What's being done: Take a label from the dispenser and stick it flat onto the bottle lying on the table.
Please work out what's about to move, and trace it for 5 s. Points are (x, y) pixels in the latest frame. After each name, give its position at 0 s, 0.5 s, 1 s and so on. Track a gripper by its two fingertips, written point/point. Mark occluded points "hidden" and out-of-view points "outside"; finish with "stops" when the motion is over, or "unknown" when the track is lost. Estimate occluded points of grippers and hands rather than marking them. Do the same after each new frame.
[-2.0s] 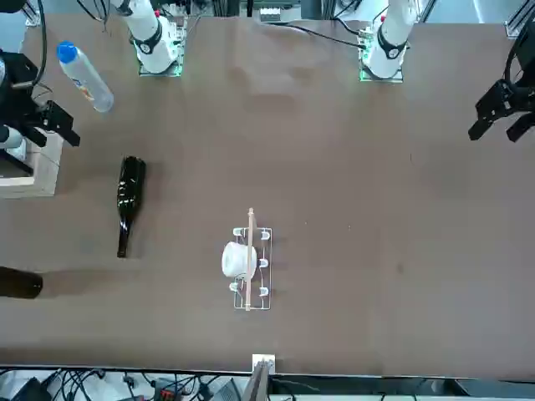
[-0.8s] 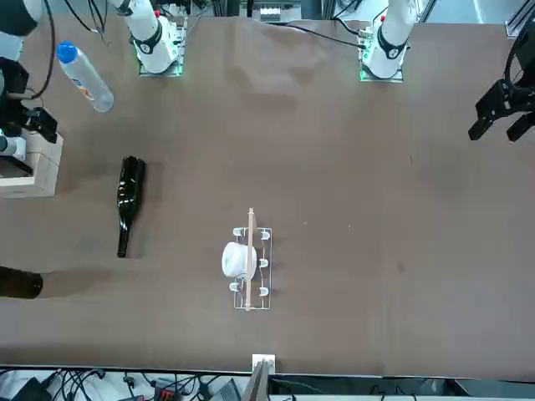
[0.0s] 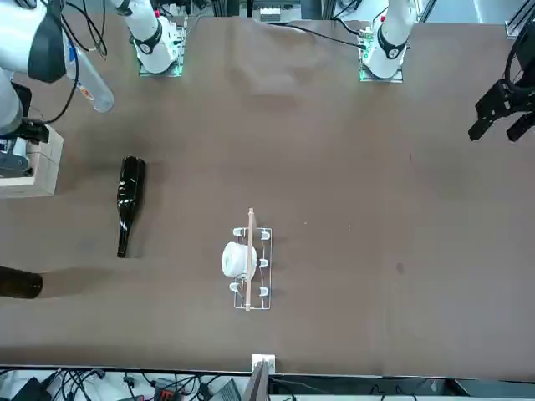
left gripper: (40, 143)/(8, 142) (32, 146)/(5, 146) (26, 147)/(5, 147) (22, 147)/(8, 147) (18, 147)/(13, 147) stops

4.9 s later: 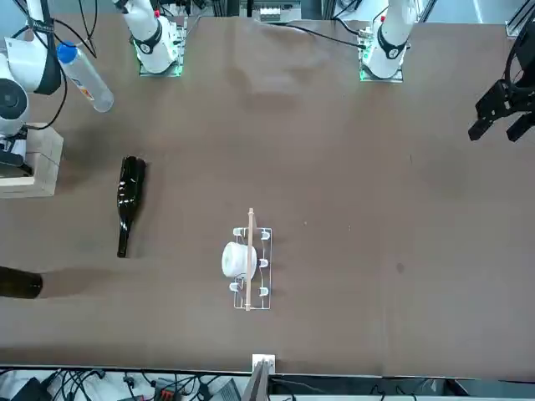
left gripper: (18, 147)/(13, 147) (15, 145)/(11, 145) (12, 143)/(8, 143) (9, 140)/(5, 140) (10, 138)/(6, 138) (11, 137)/(6, 137) (19, 138)/(14, 138) (36, 144)/(32, 144) (50, 150)/(45, 150) (59, 154)/(55, 154) (63, 157)/(59, 157)

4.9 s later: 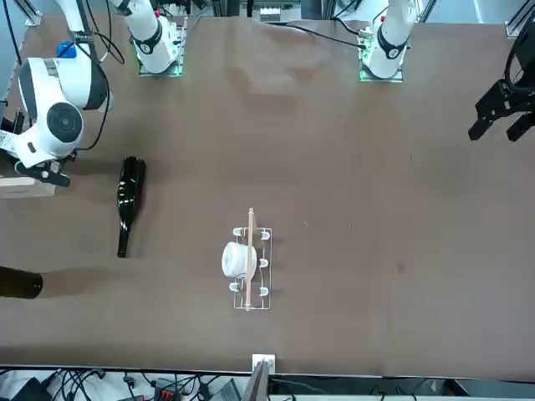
left gripper: (62, 156)/(58, 156) (68, 159)/(63, 159) (73, 162)/(69, 162) (82, 165)/(78, 166) (93, 170)/(89, 171) (111, 173)/(108, 175) (123, 171)/(122, 174) (132, 168)/(131, 171) stops

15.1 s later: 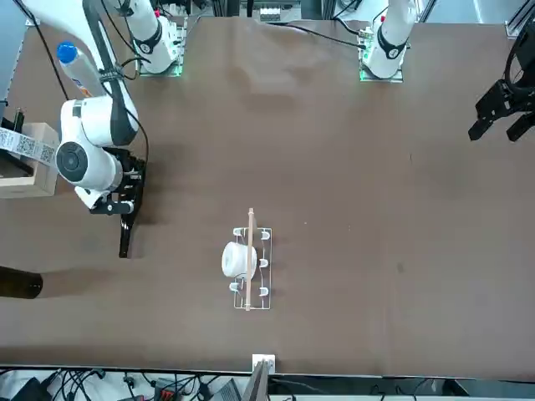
left gripper: (138, 172)/(137, 181) (138, 173)/(137, 182) (138, 175)/(136, 182) (138, 176)/(136, 182) (137, 177)/(136, 183) (137, 178)/(136, 183) (137, 179)/(135, 183) (140, 181)/(138, 185) (148, 183)/(145, 188) (136, 189)/(134, 193) (106, 178)/(104, 183)

